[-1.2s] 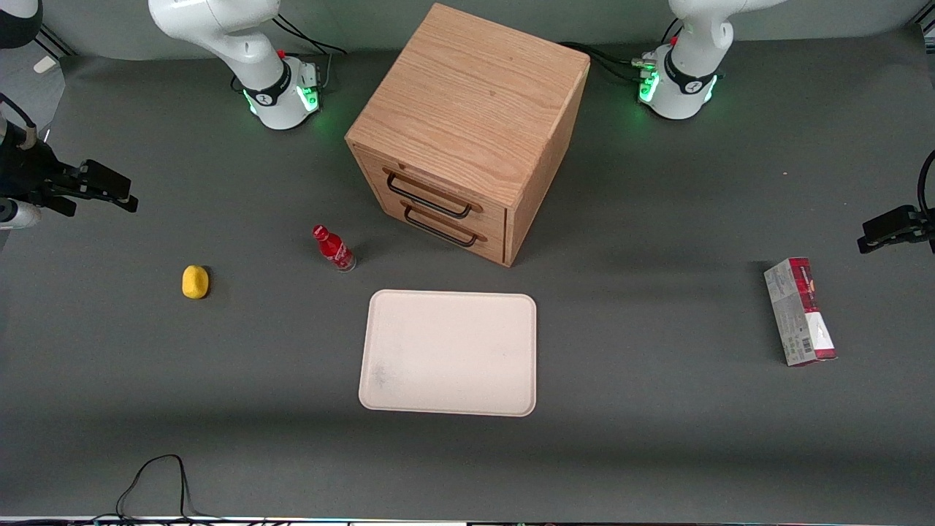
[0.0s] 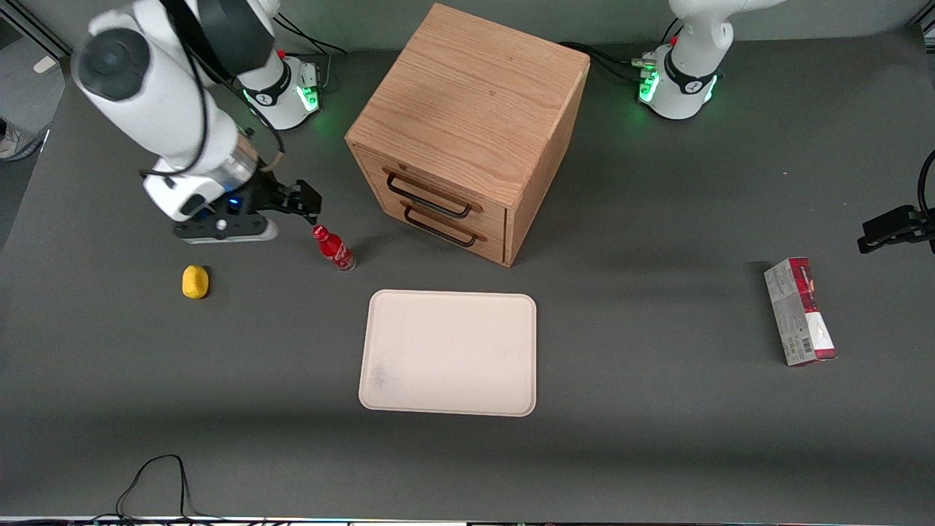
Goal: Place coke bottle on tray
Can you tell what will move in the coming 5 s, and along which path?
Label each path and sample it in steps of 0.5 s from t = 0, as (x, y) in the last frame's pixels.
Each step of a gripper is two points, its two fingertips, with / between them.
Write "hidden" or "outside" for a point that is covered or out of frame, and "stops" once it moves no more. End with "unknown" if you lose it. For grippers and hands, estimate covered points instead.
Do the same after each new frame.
red coke bottle: (335, 248) (335, 248) (334, 248) (332, 250) (330, 252) (318, 253) (279, 256) (286, 286) (346, 346) (379, 375) (384, 380)
gripper: (262, 223)/(313, 220) (296, 241)/(339, 239) (305, 242)/(344, 240) (306, 238)/(342, 237) (315, 241)/(329, 241) (295, 240)/(311, 240) (240, 233)/(260, 233) (242, 263)/(263, 263) (337, 346)/(356, 344) (364, 372)/(381, 370) (366, 376)/(387, 373)

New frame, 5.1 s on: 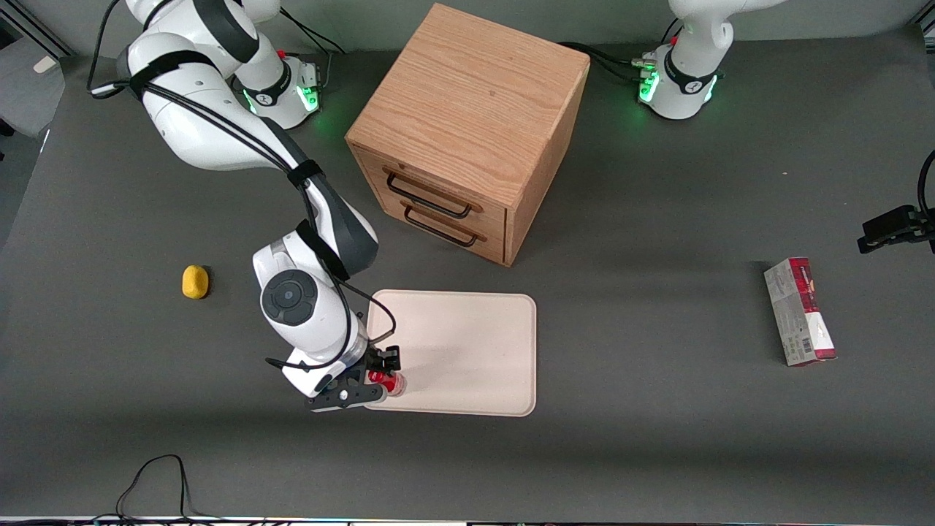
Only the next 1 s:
gripper: (362, 378)/(391, 373) (329, 374)/(376, 368) (211, 316)/(265, 307)

